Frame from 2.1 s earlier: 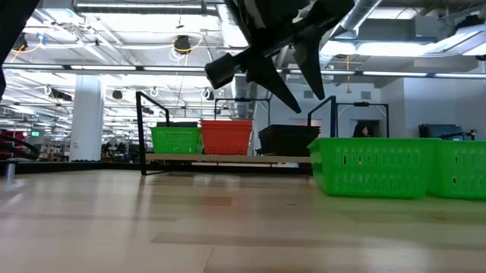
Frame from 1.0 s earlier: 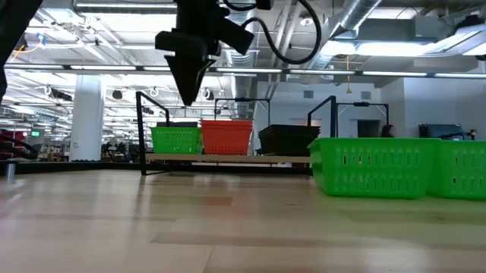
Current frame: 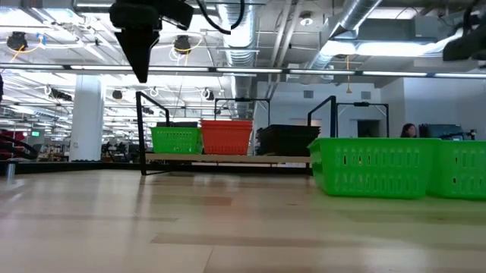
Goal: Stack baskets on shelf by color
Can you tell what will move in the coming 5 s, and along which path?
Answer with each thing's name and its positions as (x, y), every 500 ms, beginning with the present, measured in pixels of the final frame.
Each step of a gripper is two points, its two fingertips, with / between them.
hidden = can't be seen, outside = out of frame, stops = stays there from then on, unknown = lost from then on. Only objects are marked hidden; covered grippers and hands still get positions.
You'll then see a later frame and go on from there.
green plastic basket: (469, 169) (469, 169) (418, 109) (366, 50) (330, 9) (319, 2) (313, 2) (297, 4) (271, 11) (229, 28) (188, 44)
green plastic basket: (374, 168) (374, 168) (370, 167) (366, 167) stops
robot's left gripper: (144, 81)/(143, 82) (154, 80)/(153, 80) (181, 75)/(186, 74) (235, 44)/(246, 35) (259, 7)/outside outside outside (265, 7)/outside (268, 4)/(268, 3) (189, 34)/(189, 34) (179, 60)/(179, 60)
robot's right gripper: outside outside outside (364, 22)/(364, 22) (343, 8)/(343, 8) (333, 0)/(333, 0) (328, 3)/(328, 3) outside outside outside outside

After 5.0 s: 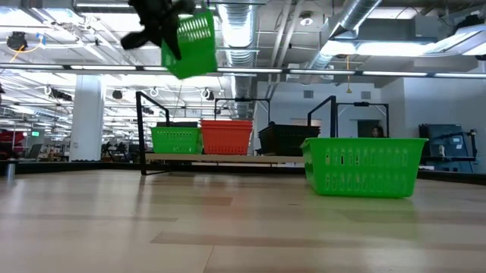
green plastic basket: (188, 44) (183, 82) (178, 100) (179, 103) (182, 106) (187, 115) (187, 119) stops
stack of red baskets: (226, 137) (226, 137) (226, 137) (226, 137) (226, 137) (237, 137) (241, 137) stops
robot's left gripper: (179, 60)/(179, 60) (173, 97)/(173, 97) (166, 107)/(166, 107) (169, 108)/(169, 108) (170, 110)/(170, 110) (177, 126)/(177, 126) (175, 125)/(180, 124) (183, 101)/(194, 97) (189, 90)/(199, 85) outside outside
robot's right gripper: outside outside outside outside outside outside outside outside outside outside (261, 13)/(262, 14)

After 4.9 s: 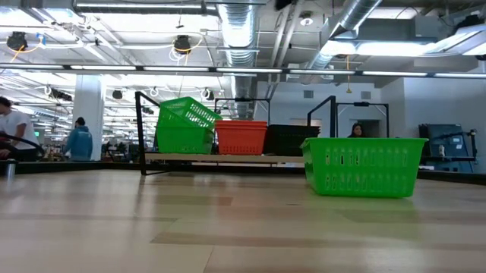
green plastic basket: (189, 119) (189, 119) (189, 119) (189, 119) (189, 119) (189, 119) (189, 119) (187, 121) (185, 136) stops
robot's left gripper: outside outside outside outside outside (146, 18)/(147, 18) (182, 74)/(182, 74) (176, 107)/(176, 107) (175, 111)/(175, 111) (180, 54)/(180, 54) (154, 33)/(154, 33)
robot's right gripper: (281, 7)/(281, 7) (193, 48)/(193, 48) (179, 75)/(180, 76) (179, 73)/(186, 78) (178, 73)/(188, 78) outside outside outside outside outside (377, 54)/(380, 54)

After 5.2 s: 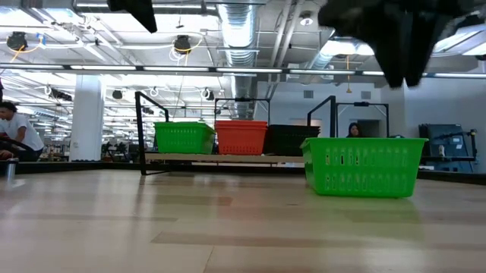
green plastic basket: (364, 167) (349, 166) (296, 160) (247, 142) (198, 124) (193, 134) (191, 159) (191, 163) stops
robot's left gripper: (154, 32)/(154, 32) (153, 29)/(153, 29) (153, 29)/(153, 29) (149, 31)/(149, 31) (143, 34)/(143, 34) (144, 34)/(144, 34) (144, 33)/(144, 33) (144, 33)/(144, 33) (125, 26)/(125, 26) (138, 57)/(138, 57) (157, 81)/(157, 81)
robot's right gripper: (397, 85)/(412, 84) (381, 150)/(412, 137) (332, 178)/(347, 175) (230, 108)/(230, 108) (214, 127)/(214, 127) (216, 147)/(217, 148) (211, 144)/(221, 150) (201, 115)/(216, 125) (249, 25)/(258, 37) outside outside

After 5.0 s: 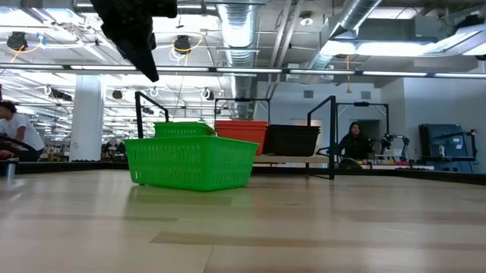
green plastic basket: (191, 163) (191, 163) (191, 163) (191, 163) (191, 147) (191, 66) (189, 46) (188, 66) (193, 82) (195, 104) (188, 109)
robot's left gripper: (156, 80)/(156, 80) (186, 67)/(186, 67) (177, 110)/(166, 109) (164, 143)/(148, 145) (146, 158)/(143, 158) (182, 38)/(182, 38) (195, 36)/(195, 36) (196, 61)/(196, 61) (205, 72)/(205, 72) (214, 104)/(214, 104) (213, 106)/(213, 106)
robot's right gripper: outside outside/(299, 5) outside outside outside outside outside outside outside outside outside

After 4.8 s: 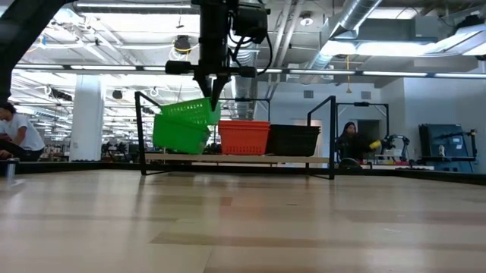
green plastic basket: (191, 114) (185, 101) (183, 105) (180, 109) (178, 113) (180, 121) (181, 128) (182, 133) stops
robot's left gripper: (212, 109)/(212, 109) (206, 98)/(206, 98) (200, 97)/(200, 97) (194, 105)/(194, 105) (200, 109)/(200, 109) (200, 123)/(200, 123) (204, 125)/(207, 125) (213, 102)/(227, 103) (210, 26)/(222, 27) outside outside
robot's right gripper: outside outside outside outside outside outside outside outside outside outside (217, 9)/(217, 9)

